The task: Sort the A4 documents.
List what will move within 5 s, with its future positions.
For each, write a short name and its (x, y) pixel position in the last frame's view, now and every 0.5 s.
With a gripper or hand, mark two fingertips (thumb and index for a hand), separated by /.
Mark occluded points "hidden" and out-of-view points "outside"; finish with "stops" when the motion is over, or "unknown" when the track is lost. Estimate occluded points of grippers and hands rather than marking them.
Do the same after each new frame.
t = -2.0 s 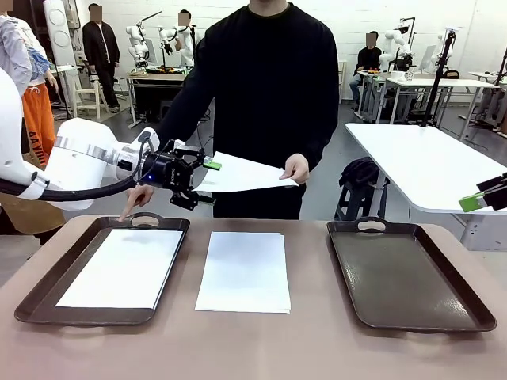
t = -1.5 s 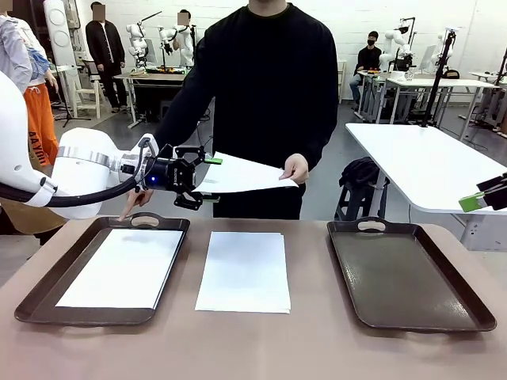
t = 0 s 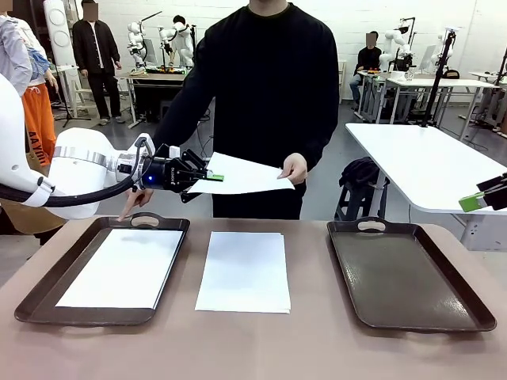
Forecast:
white A4 sheet: (241, 177) (239, 193) (233, 199) (233, 199) (229, 203) (205, 218) (175, 230) (145, 243) (137, 250) (129, 258) (126, 261)
hand on the left: (141, 205)/(119, 221) (142, 206)/(119, 221) (143, 207)/(121, 223) (143, 207)/(122, 224) (143, 208)/(121, 224) (144, 207)/(124, 222) (146, 205)/(127, 219) (148, 204)/(129, 216) (146, 205)/(129, 215) (146, 205)/(124, 216) (146, 205)/(122, 218)
hand on the right: (278, 178)/(285, 182) (282, 185)/(283, 189) (296, 202)/(298, 207) (302, 216)/(307, 219) (301, 217)/(307, 220) (296, 170)/(301, 172) (286, 93)/(292, 94) (276, 16)/(282, 16) (268, 2)/(276, 1) (265, 5)/(275, 4) (261, 11)/(270, 5)
robot's left gripper: (224, 179)/(224, 180) (224, 180)/(224, 180) (224, 180)/(224, 180) (224, 180)/(224, 180) (223, 181)/(223, 181) (183, 196)/(183, 196) (148, 212)/(148, 212) (131, 223)/(131, 223) (120, 240)/(120, 240) (108, 247)/(108, 247) (111, 249)/(105, 255)

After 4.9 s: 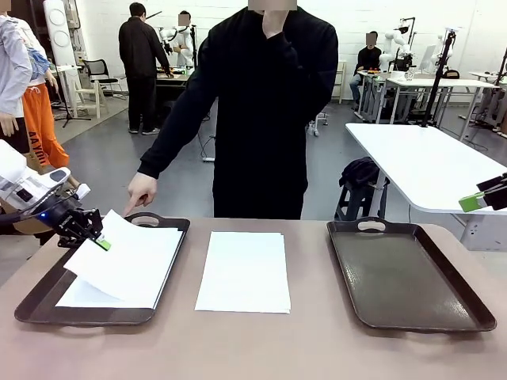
white A4 sheet: (127, 260) (121, 262) (114, 263) (113, 262) (117, 263) stops
hand on the left: (146, 205)/(122, 218) (145, 205)/(121, 218) (144, 204)/(120, 217) (145, 203)/(121, 217) (145, 202)/(120, 216) (169, 198)/(152, 207) (201, 196)/(195, 199) (215, 207)/(210, 209) (214, 211)/(208, 215) stops
hand on the right: (264, 9)/(273, 4) (251, 17)/(257, 9) (288, 155)/(293, 155) (303, 213)/(307, 217) (302, 215)/(307, 219) (302, 215)/(307, 219) stops
robot's left gripper: (108, 250)/(105, 253) (108, 246)/(92, 258) (104, 237)/(78, 253) (108, 233)/(79, 245) (93, 237)/(59, 244) (91, 232)/(56, 241) (90, 235)/(55, 243) (90, 234)/(55, 243) (94, 226)/(59, 232) (104, 148)/(71, 150) (109, 143)/(90, 139)

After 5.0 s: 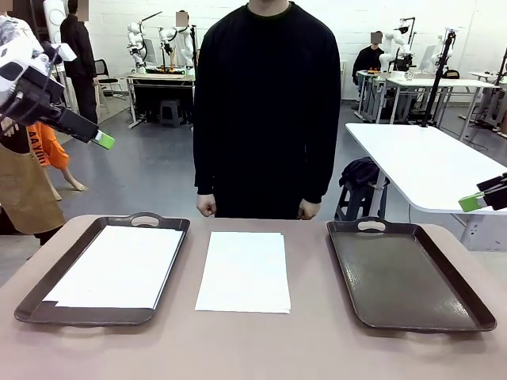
white A4 sheet: (245, 270) (245, 270) (245, 270) (245, 270) (245, 270) (246, 268) (244, 237) (241, 206) (240, 203) (244, 201) (246, 199)
hand on the left: (215, 212)/(208, 216) (216, 214)/(207, 218) (220, 217)/(205, 224) (223, 221)/(202, 230) (227, 230)/(203, 237) (223, 235)/(207, 237) (217, 212)/(218, 209) (219, 190)/(229, 183) (221, 184)/(234, 179) (226, 184)/(239, 177) (228, 184)/(241, 176)
hand on the right: (299, 217)/(304, 220) (296, 216)/(301, 220) (288, 212)/(293, 220) (281, 209)/(285, 219) (276, 214)/(280, 227) (274, 220)/(280, 235) (270, 205)/(273, 209) (267, 191)/(266, 184) (270, 190)/(267, 183) (275, 188)/(271, 181) (276, 186)/(273, 180)
robot's left gripper: (109, 143)/(90, 139) (125, 162)/(112, 154) (117, 157)/(101, 154) stops

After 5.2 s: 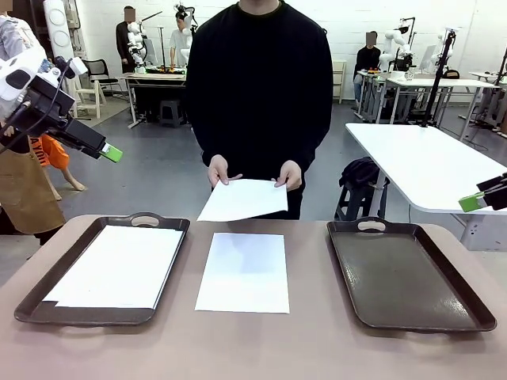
white A4 sheet: (244, 199) (246, 203) (231, 211) (226, 210) (226, 210) (232, 207) (232, 203) (234, 202) (235, 203) stops
hand on the left: (227, 184)/(241, 176) (224, 185)/(238, 176) (212, 192)/(227, 183) (209, 191)/(226, 181) (213, 188)/(230, 177) (219, 184)/(236, 173) (219, 180)/(234, 169) stops
hand on the right: (276, 186)/(273, 180) (275, 186)/(275, 181) (360, 209)/(384, 219) (368, 212)/(394, 222) stops
robot's right gripper: (479, 191)/(462, 205) (479, 191)/(462, 205) (479, 191)/(462, 205) (479, 191)/(462, 205) (473, 194)/(457, 206) (399, 207)/(388, 201) (344, 208)/(335, 191) (303, 211)/(298, 187) (272, 215)/(268, 189) (267, 213)/(264, 186) (260, 213)/(257, 193)

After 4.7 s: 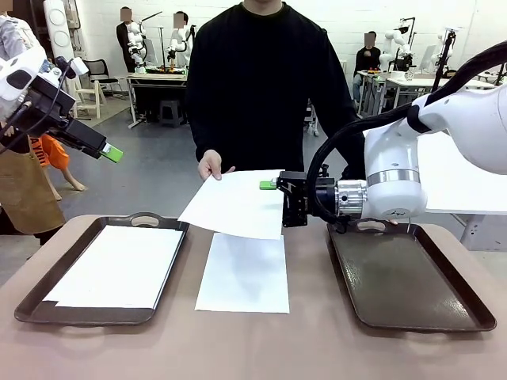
white A4 sheet: (238, 203) (237, 204) (235, 203) (235, 207) (244, 216) (248, 222) (248, 222) (278, 227) (331, 237) (369, 250) (391, 267)
hand on the left: (219, 179)/(234, 168) (218, 180)/(233, 168) (216, 179)/(231, 168) (215, 178)/(230, 168) (216, 191)/(224, 190) (213, 207)/(215, 211) (213, 213)/(210, 217) stops
robot's right gripper: (264, 215)/(261, 188) (259, 210)/(256, 196) (258, 205)/(257, 203) (258, 204)/(258, 204) (258, 204)/(258, 203) (258, 204)/(258, 203) (258, 204)/(258, 203) (289, 208)/(289, 208) (346, 220)/(346, 219) (375, 238)/(375, 238) (408, 255)/(408, 255)

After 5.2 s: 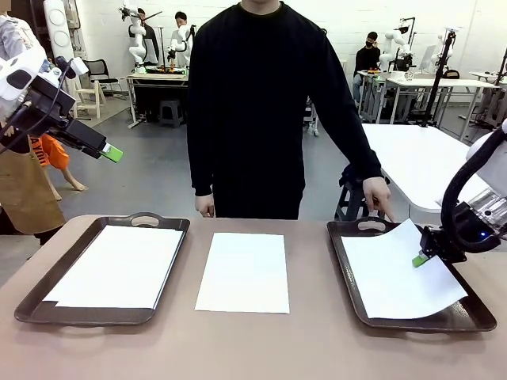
hand on the right: (371, 211)/(394, 222) (371, 211)/(394, 222) (371, 211)/(394, 222) (370, 208)/(390, 220) (370, 205)/(385, 217) (334, 195)/(343, 199) (306, 207)/(311, 211) (301, 210)/(306, 212) stops
robot's right gripper: (414, 264)/(414, 264) (414, 263)/(414, 263) (416, 262)/(405, 256) (438, 260)/(415, 252) (454, 258)/(423, 249) (453, 258)/(423, 250) (453, 258)/(423, 250) (453, 258)/(423, 250) (456, 201)/(430, 205) (421, 169)/(415, 177) (418, 161)/(421, 170)

